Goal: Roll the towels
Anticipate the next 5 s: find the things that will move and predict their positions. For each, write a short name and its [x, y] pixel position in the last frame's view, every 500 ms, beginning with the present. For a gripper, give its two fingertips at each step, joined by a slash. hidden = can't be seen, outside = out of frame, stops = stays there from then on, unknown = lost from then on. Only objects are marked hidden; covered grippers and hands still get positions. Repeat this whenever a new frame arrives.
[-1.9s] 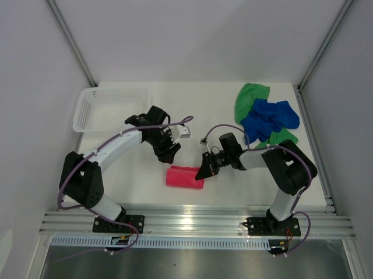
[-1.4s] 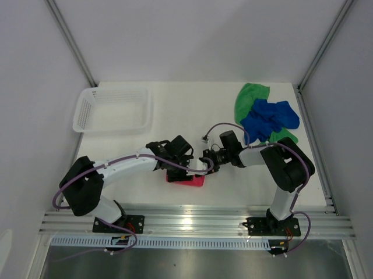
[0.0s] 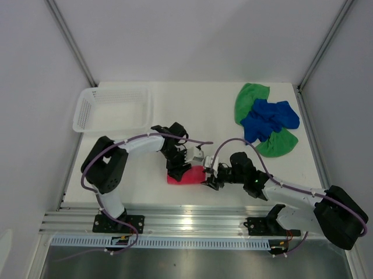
pink towel: [186, 176] [186, 176] [186, 176] [185, 176] [185, 174] [185, 173] [185, 173] [186, 173] [191, 173] [193, 172] [187, 170]
robot's left gripper: [180, 174]/[180, 182] [180, 175]/[180, 182] [180, 175]/[180, 182] [179, 173]/[179, 181] [168, 160]/[169, 169] [177, 161]/[174, 176] [183, 162]/[179, 180] [188, 166]/[184, 183] [191, 166]/[189, 177] [187, 167]/[187, 180] [183, 169]/[186, 180]
robot's right gripper: [200, 182]/[202, 173] [197, 186]/[196, 175] [197, 182]/[197, 172] [195, 177]/[195, 176] [194, 178]/[195, 176] [195, 176]/[195, 175] [195, 177]/[196, 175] [196, 176]/[196, 174] [199, 177]/[202, 172] [214, 168]/[220, 162] [213, 166]/[218, 160]

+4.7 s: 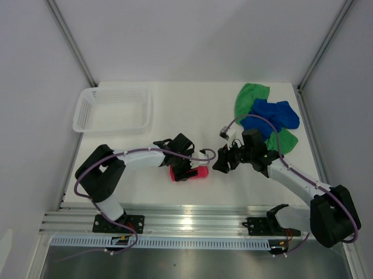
pink towel: [189, 173] [185, 167] [180, 162] [164, 137] [126, 110] [100, 114] [99, 115] [96, 116] stops
robot's left gripper: [184, 167]/[186, 180] [183, 171]/[185, 176] [176, 168]/[179, 172] [171, 147]/[175, 150] [115, 113]/[121, 114] [95, 119]/[101, 119] [97, 126]/[103, 126] [89, 126]/[94, 126] [86, 124]/[91, 125] [87, 127]/[99, 126] [89, 127]/[101, 126]
robot's right gripper: [213, 167]/[219, 160] [213, 165]/[218, 159] [213, 161]/[219, 154] [213, 156]/[219, 150] [207, 148]/[214, 142] stops

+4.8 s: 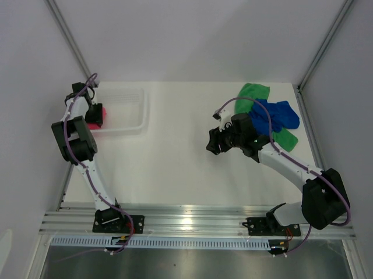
blue towel: [269, 119] [269, 119] [269, 119] [269, 119] [269, 119] [269, 119] [269, 119] [256, 115] [216, 109] [169, 143] [173, 167]
robot's left gripper: [88, 127]/[100, 126] [88, 127]/[103, 126] [86, 123]/[102, 121] [89, 92]/[109, 96] [115, 50]/[135, 58] [131, 112]/[148, 121] [125, 115]/[142, 124] [123, 109]/[141, 118] [123, 108]/[142, 117] [121, 98]/[140, 107] [158, 148]/[167, 162]
robot's right gripper: [207, 148]/[215, 143] [207, 148]/[215, 143] [207, 148]/[215, 142] [218, 133]/[235, 125] [253, 109]/[265, 111] [248, 139]/[260, 142] [245, 137]/[253, 139] [244, 125]/[244, 125] [203, 75]/[203, 75] [188, 113]/[188, 113] [204, 153]/[204, 153]

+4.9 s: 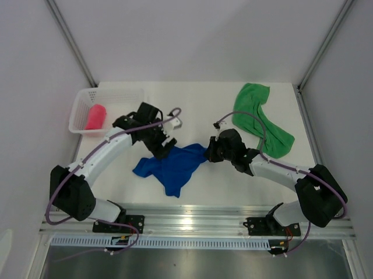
blue towel: [173, 167] [173, 167] [173, 165] [174, 163] [178, 151] [186, 102] [191, 64] [186, 115] [185, 122] [187, 77] [192, 54]
robot's left gripper: [157, 143]/[167, 156] [163, 140]/[172, 151] [168, 145]/[173, 150] [171, 143]/[171, 143] [171, 129]/[171, 129] [169, 51]/[169, 51] [161, 45]/[161, 45] [160, 145]/[160, 145] [154, 164]/[154, 164] [150, 31]/[150, 31] [154, 26]/[154, 26]
robot's right gripper: [204, 154]/[204, 154] [205, 155]/[205, 155] [206, 155]/[206, 155] [210, 153]/[210, 153] [216, 147]/[216, 147] [222, 60]/[222, 60] [230, 48]/[230, 48] [215, 160]/[215, 160] [214, 168]/[214, 168] [216, 28]/[216, 28] [231, 17]/[231, 17]

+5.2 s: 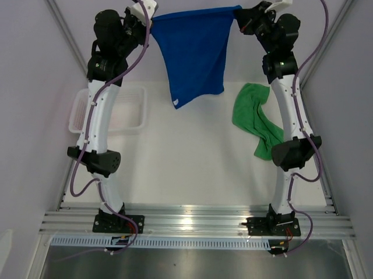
blue towel: [194, 52] [195, 64] [193, 72] [194, 55] [192, 83] [193, 119] [197, 135] [197, 135] [198, 136] [203, 136] [211, 136]
robot's left gripper: [151, 19]/[151, 19] [144, 11]/[144, 11] [150, 17]/[150, 17] [150, 9]/[150, 9] [159, 82]/[159, 82] [172, 179]/[172, 179] [197, 193]/[196, 197] [184, 154]/[188, 166] [165, 143]/[174, 151] [157, 139]/[167, 147] [159, 133]/[166, 143]
robot's right gripper: [237, 10]/[237, 10] [240, 15]/[240, 15] [227, 18]/[227, 18] [233, 7]/[233, 7] [225, 91]/[225, 91] [230, 153]/[230, 153] [248, 155]/[248, 155] [247, 136]/[257, 140] [220, 172]/[233, 174] [231, 176]/[231, 176] [257, 168]/[257, 168]

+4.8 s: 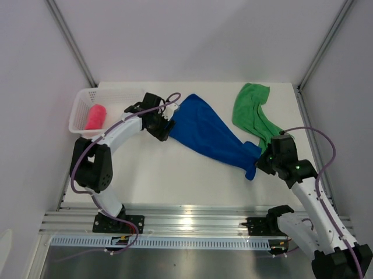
blue towel: [211, 135] [212, 137] [212, 137] [214, 138] [219, 140] [219, 140] [214, 140] [206, 147] [199, 157] [192, 167] [192, 167]
robot's left gripper: [158, 132]/[166, 139] [165, 128]/[168, 140] [169, 125]/[172, 136] [171, 128]/[174, 139] [183, 136]/[182, 150] [184, 138]/[184, 144] [181, 139]/[181, 139] [143, 166]/[143, 166] [137, 186]/[137, 186] [135, 180]/[137, 190] [145, 145]/[150, 152]
robot's right gripper: [255, 164]/[255, 164] [255, 170]/[255, 170] [255, 169]/[255, 169] [270, 163]/[270, 163] [271, 159]/[271, 159] [270, 158]/[270, 158] [270, 158]/[270, 158] [245, 180]/[245, 180] [246, 191]/[246, 191] [247, 185]/[255, 191] [254, 165]/[255, 165]

